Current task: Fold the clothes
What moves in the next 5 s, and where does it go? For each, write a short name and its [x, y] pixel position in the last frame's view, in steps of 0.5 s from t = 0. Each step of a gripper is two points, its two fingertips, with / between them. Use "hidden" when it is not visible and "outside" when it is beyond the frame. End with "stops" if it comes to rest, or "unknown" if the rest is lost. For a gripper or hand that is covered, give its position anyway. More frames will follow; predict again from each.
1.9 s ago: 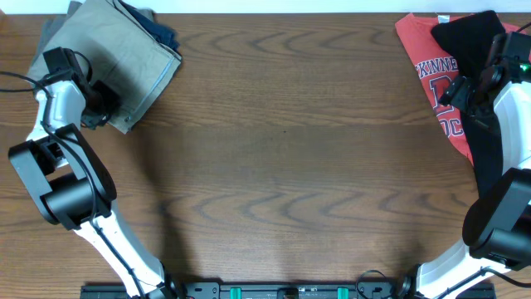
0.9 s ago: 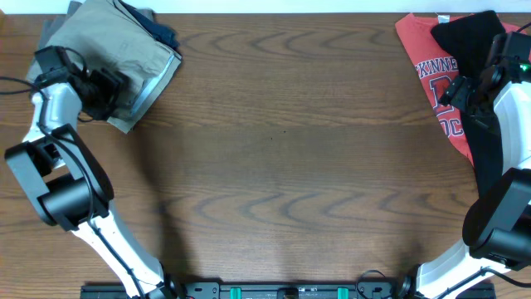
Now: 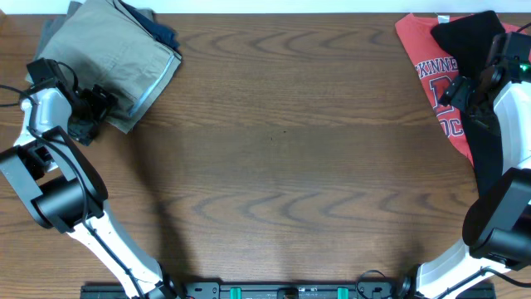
folded khaki shorts: [108, 63] [109, 61] [112, 57] [115, 55] [117, 57] stops
robot's left gripper: [97, 131]/[116, 104] [111, 111]/[125, 93] [121, 94]/[121, 94] [122, 91]/[127, 85] [124, 93]/[134, 78] [97, 65]/[110, 48] [59, 52]/[71, 40] [66, 83]/[76, 71] [55, 19]/[63, 9] [88, 66]/[113, 45] [69, 28]/[100, 4]

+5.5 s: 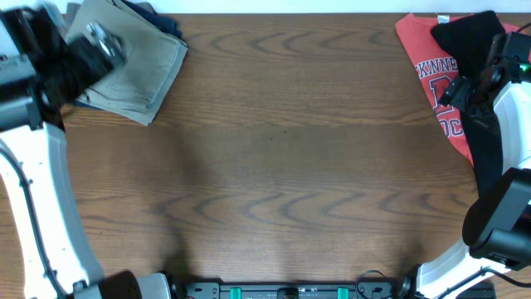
robot's left gripper: [95, 76]/[129, 51] [152, 161]/[192, 152] [155, 187]/[196, 182] [165, 190]/[208, 193] [159, 174]/[203, 181] [160, 158]/[204, 168] [148, 166]/[191, 166] stops
robot's right gripper: [449, 101]/[488, 122] [449, 101]/[488, 122] [449, 101]/[488, 122] [449, 101]/[488, 122] [449, 101]/[488, 122] [449, 101]/[488, 122] [449, 101]/[488, 122] [449, 101]/[488, 122] [449, 101]/[488, 122] [449, 100]/[488, 120] [503, 66]/outside

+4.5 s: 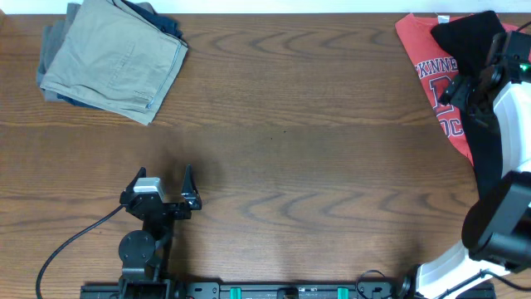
robot's right gripper: [449, 98]/[489, 119] [508, 66]/outside outside [491, 135]/outside [421, 158]/[467, 162] [402, 156]/[442, 153] [384, 162]/[429, 157] [377, 169]/[421, 163] stops

